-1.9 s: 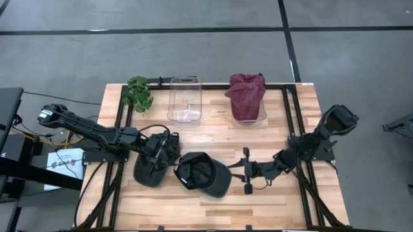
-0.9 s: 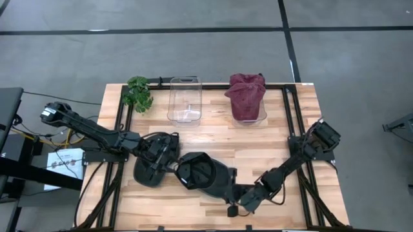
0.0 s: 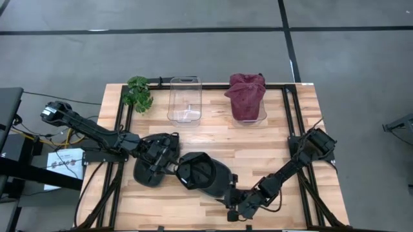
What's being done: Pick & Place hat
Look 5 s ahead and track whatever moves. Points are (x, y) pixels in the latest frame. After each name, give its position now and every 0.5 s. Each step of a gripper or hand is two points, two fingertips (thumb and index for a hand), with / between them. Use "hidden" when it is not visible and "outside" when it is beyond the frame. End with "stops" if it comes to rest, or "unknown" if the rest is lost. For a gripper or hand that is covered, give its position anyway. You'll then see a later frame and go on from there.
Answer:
black baseball cap: (203, 174) (203, 174) (203, 174) (201, 170) (205, 163) (205, 166) (205, 163) (203, 163) (200, 164) (201, 161) (202, 161)
robot's left gripper: (180, 166)/(176, 174) (178, 170)/(173, 178) (178, 170)/(173, 178) (179, 169)/(174, 177) (179, 169)/(174, 177) (180, 165)/(176, 174) (182, 143)/(183, 152) (177, 118)/(181, 125) (182, 114)/(185, 119) (202, 127)/(203, 131) (202, 155)/(202, 158)
robot's right gripper: (216, 199)/(216, 193) (215, 199)/(216, 193) (215, 201)/(215, 195) (215, 191)/(216, 187) (219, 183)/(219, 182) (228, 192)/(228, 192) (224, 189)/(224, 189) (223, 189)/(223, 189) (220, 187)/(220, 187) (219, 183)/(219, 183) (220, 181)/(220, 181)

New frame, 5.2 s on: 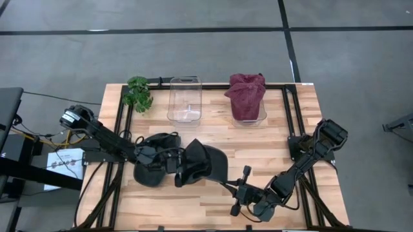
black baseball cap: (203, 161) (201, 164) (210, 151) (207, 183) (210, 204) (214, 200) (204, 187) (202, 184) (199, 181) (196, 175) (194, 175)
robot's left gripper: (201, 160)/(201, 163) (185, 129)/(186, 131) (180, 128)/(181, 130) (181, 139)/(182, 140) (184, 163)/(184, 165) (181, 145)/(181, 149) (178, 152)/(177, 156) (173, 158)/(172, 161) (170, 169)/(169, 174) (174, 174)/(173, 178) (169, 178)/(168, 182)
robot's right gripper: (220, 181)/(220, 181) (219, 184)/(219, 184) (227, 176)/(227, 176) (233, 202)/(233, 202) (250, 222)/(250, 222) (242, 200)/(242, 200) (236, 191)/(236, 191) (235, 191)/(235, 191) (232, 189)/(232, 189) (227, 184)/(227, 184) (227, 185)/(227, 185)

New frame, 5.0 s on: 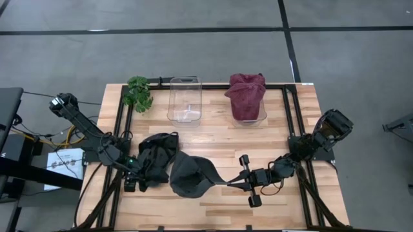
black baseball cap: (194, 175) (194, 173) (193, 171) (193, 171) (193, 171) (192, 171) (184, 179) (175, 186) (185, 172) (185, 148) (187, 122)
robot's left gripper: (169, 178)/(168, 182) (171, 181)/(170, 185) (172, 180)/(171, 183) (177, 181)/(177, 184) (178, 181)/(178, 182) (178, 181)/(178, 181) (177, 183)/(177, 183) (177, 183)/(177, 183) (176, 173)/(176, 173) (174, 139)/(175, 139) (178, 112)/(178, 112)
robot's right gripper: (227, 185)/(227, 185) (227, 184)/(227, 184) (224, 181)/(224, 181) (225, 181)/(225, 181) (225, 181)/(225, 181) (225, 182)/(224, 181) (225, 182)/(224, 180) (225, 185)/(223, 177) (223, 183)/(222, 174) (222, 181)/(221, 175) (219, 168)/(219, 165)

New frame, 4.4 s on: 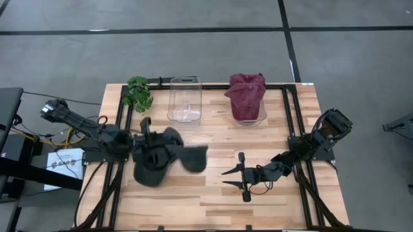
black baseball cap: (185, 153) (186, 127) (188, 102) (187, 95) (186, 87) (185, 84) (185, 87) (185, 91) (185, 96) stops
human hand: outside outside outside outside outside (137, 225)/(140, 219) (138, 224)/(141, 219) (142, 226)/(145, 221) (147, 227)/(151, 223) (149, 227)/(152, 221) (148, 226)/(150, 219)
robot's left gripper: (174, 144)/(174, 145) (178, 118)/(179, 118) (177, 87)/(177, 87) (180, 72)/(180, 72) (177, 71)/(177, 71) (179, 73)/(179, 74) (178, 79)/(178, 79) (179, 80)/(179, 80) (182, 85)/(182, 85) stops
robot's right gripper: (222, 181)/(221, 175) (219, 170)/(220, 167) (219, 161)/(219, 161) (219, 159)/(219, 159) stops

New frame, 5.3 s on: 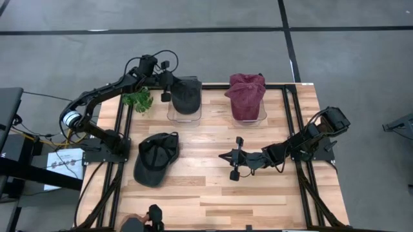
robot's left gripper: (182, 82)/(182, 85) (180, 77)/(180, 84) (164, 64)/(167, 70) (171, 96)/(173, 101) (175, 131)/(176, 136) (173, 156)/(175, 160) (172, 171)/(173, 175) (176, 183)/(176, 185) (172, 152)/(172, 153) (169, 162)/(170, 163) (166, 166)/(167, 170)
robot's right gripper: (219, 156)/(219, 156) (219, 156)/(219, 156) (219, 156)/(219, 156) (219, 156)/(219, 156) (219, 157)/(219, 157) (219, 158)/(219, 158) (222, 168)/(222, 168) (225, 175)/(225, 175) (222, 173)/(222, 173) (215, 162)/(215, 162) (214, 165)/(214, 165)

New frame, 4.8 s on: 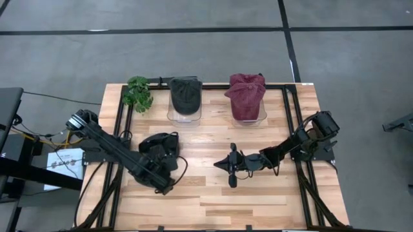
black baseball cap: (156, 159) (156, 159) (156, 159) (156, 159) (155, 158) (158, 158) (168, 157) (177, 156) (186, 158) (190, 164) (189, 165)
robot's left gripper: (169, 164)/(170, 167) (163, 168)/(166, 175) (167, 171)/(171, 177) (164, 169)/(168, 174) (164, 167)/(168, 173) (162, 168)/(165, 173) (161, 168)/(162, 171) (164, 170)/(165, 171) (168, 176)/(168, 177) (172, 178)/(172, 179) (173, 183)/(173, 184)
robot's right gripper: (214, 165)/(214, 165) (214, 166)/(214, 166) (214, 165)/(214, 165) (214, 165)/(214, 165) (214, 165)/(214, 165) (214, 165)/(214, 165) (214, 165)/(214, 165) (214, 164)/(214, 164) (214, 157)/(214, 157) (206, 162)/(206, 162) (193, 160)/(193, 160)

